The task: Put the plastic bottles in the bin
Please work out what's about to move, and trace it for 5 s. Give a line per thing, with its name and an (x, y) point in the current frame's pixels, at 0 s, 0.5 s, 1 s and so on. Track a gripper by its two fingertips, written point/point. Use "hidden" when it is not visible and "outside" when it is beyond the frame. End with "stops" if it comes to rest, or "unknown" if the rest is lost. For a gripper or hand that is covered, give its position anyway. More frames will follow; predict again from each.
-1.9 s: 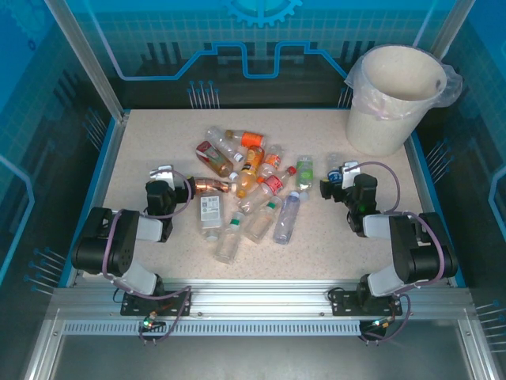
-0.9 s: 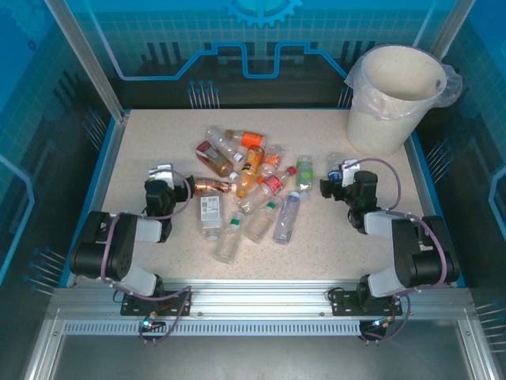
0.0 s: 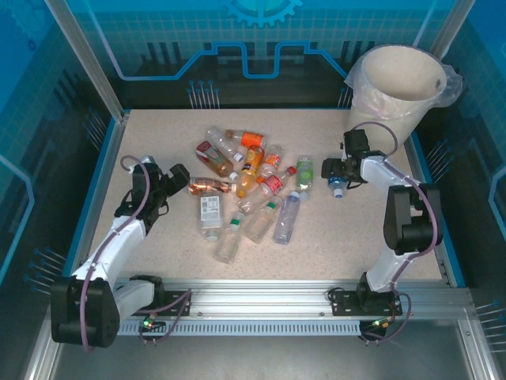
clear bottle with blue label: (336, 174) (336, 174) (338, 172) (339, 116) (382, 66) (391, 60) (386, 65) (377, 73) (368, 84) hidden hidden
white bin with plastic liner: (394, 100) (394, 100) (394, 100) (394, 100) (394, 100) (394, 100) (392, 100) (386, 103) (380, 106) stops
robot's left gripper: (159, 186)/(181, 171) (177, 189)/(197, 173) (189, 183)/(209, 169) (196, 175)/(216, 162) (195, 177)/(216, 164) (194, 178)/(214, 164) (193, 179)/(214, 165) (193, 181)/(214, 167) (193, 183)/(214, 169) (191, 187)/(213, 173) (182, 200)/(203, 183)
robot's right gripper: (328, 172)/(353, 175) (328, 176)/(347, 177) (331, 171)/(345, 172) (332, 115)/(346, 116) (374, 65)/(388, 70) (389, 55)/(400, 63) (377, 64)/(390, 69) (366, 77)/(378, 82) (353, 78)/(370, 86) (350, 75)/(371, 84) (356, 82)/(384, 86)

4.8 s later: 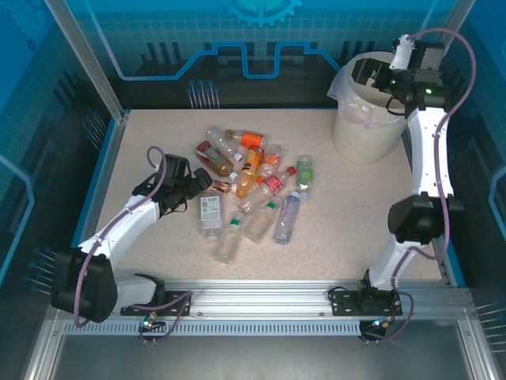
square clear bottle with white label: (211, 215) (211, 216) (210, 216) (210, 217) (228, 187) (262, 172) (276, 165) (286, 157) (315, 135) (357, 87) (387, 59)
robot's left gripper: (182, 196)/(205, 180) (192, 204)/(217, 192) (195, 218)/(222, 216) (197, 223)/(218, 221) (207, 194)/(229, 196) (254, 173)/(273, 185) (268, 164)/(286, 178) (273, 162)/(291, 177) (267, 160)/(292, 175) (227, 161)/(256, 161) (206, 178)/(234, 173)
robot's right gripper: (356, 69)/(383, 76) (338, 122)/(367, 120) (338, 142)/(367, 139) (337, 142)/(366, 140) (315, 150)/(342, 143) (283, 155)/(306, 146) (279, 157)/(297, 154) (278, 157)/(290, 156) (308, 136)/(321, 137) (351, 80)/(366, 83) (384, 55)/(397, 63)

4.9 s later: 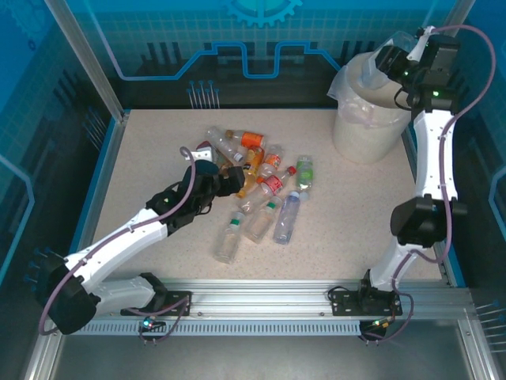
copper-brown bottle with white cap: (211, 187) (211, 187) (211, 187) (211, 187) (211, 187) (211, 187) (212, 188) (212, 187) (223, 175) (233, 162) (248, 158)
robot's left gripper: (209, 175)/(237, 171) (200, 183)/(228, 175) (198, 185)/(225, 177) (196, 192)/(222, 181) (191, 198)/(213, 181) (189, 199)/(206, 178) (191, 199)/(202, 178) (193, 194)/(199, 180) (191, 178)/(200, 166) (203, 152)/(214, 143) (239, 133)/(249, 131)
robot's right gripper: (381, 54)/(395, 61) (379, 68)/(391, 77) (371, 70)/(392, 82) (374, 67)/(400, 81) (369, 80)/(397, 90) (354, 115)/(380, 117) (332, 138)/(356, 135) (320, 144)/(345, 138) (316, 146)/(342, 139) (303, 152)/(327, 144) (281, 169)/(300, 157)

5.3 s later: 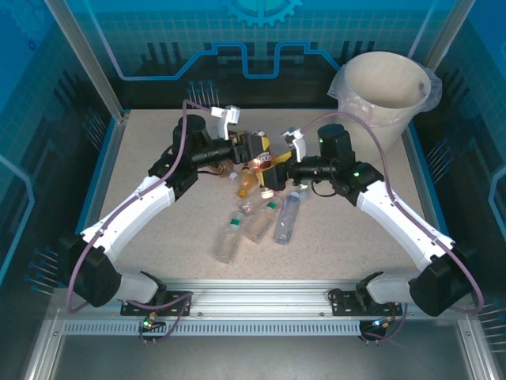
copper-brown bottle with white cap: (260, 162) (268, 158) (271, 157) (284, 152) (328, 123) (378, 79) (395, 76) (401, 85) (395, 93) hidden hidden
robot's left gripper: (258, 139)/(267, 140) (265, 136)/(273, 138) (266, 136)/(276, 137) (247, 129)/(259, 124) (226, 150)/(241, 139) (197, 175)/(217, 163) (193, 182)/(214, 171) (193, 186)/(214, 174) (194, 187)/(215, 176) (193, 192)/(214, 180) (192, 193)/(214, 180)
robot's right gripper: (259, 175)/(273, 163) (251, 161)/(260, 156) (254, 159)/(262, 155) (268, 154)/(278, 152) (312, 127)/(324, 127) (367, 71)/(382, 75) (388, 76)/(402, 84) (405, 74)/(414, 85) (405, 64)/(418, 87) (404, 68)/(425, 91) (357, 106)/(385, 119)

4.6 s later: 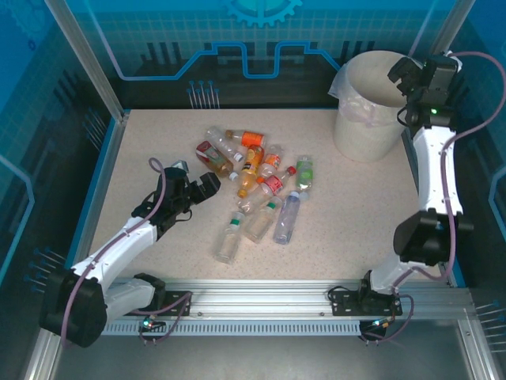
small bottle with green label: (304, 176) (304, 176) (305, 176) (305, 176) (307, 175) (314, 168) (321, 161) (349, 126) (383, 85) (390, 78) (392, 77)
robot's right gripper: (403, 68)/(426, 90) (345, 117)/(372, 128) (304, 161)/(332, 165) (297, 161)/(319, 162) (299, 173)/(317, 172) (303, 178)/(318, 178) (312, 161)/(326, 162) (333, 123)/(348, 124) (377, 71)/(389, 78) (392, 65)/(396, 78) (408, 58)/(408, 80)

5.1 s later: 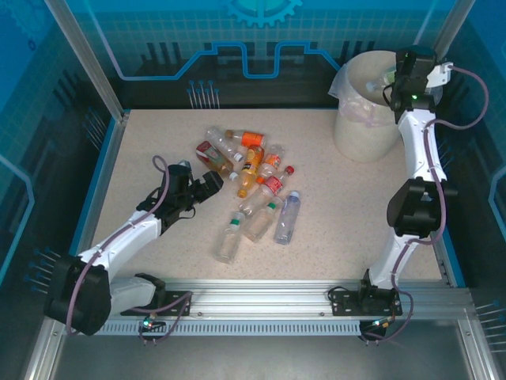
clear bottle with green neck band: (229, 239) (229, 239) (229, 239) (229, 239) (229, 239) (230, 239) (232, 231) (238, 210) (244, 188) (260, 171) (270, 170)
robot's left gripper: (197, 193)/(218, 180) (197, 196)/(218, 183) (195, 200)/(216, 186) (193, 205)/(215, 190) (202, 225)/(228, 217) (208, 246)/(235, 251) (213, 250)/(229, 254) (214, 244)/(230, 247) (230, 206)/(245, 209) (249, 183)/(264, 188) (258, 184)/(272, 191)
robot's right gripper: (409, 54)/(410, 80) (409, 59)/(415, 89) (395, 53)/(414, 78) (353, 88)/(380, 101) (332, 141)/(357, 151) (330, 145)/(355, 155) (329, 147)/(355, 157) (326, 148)/(352, 158) (298, 152)/(320, 156) (267, 164)/(283, 165) (263, 166)/(276, 167)

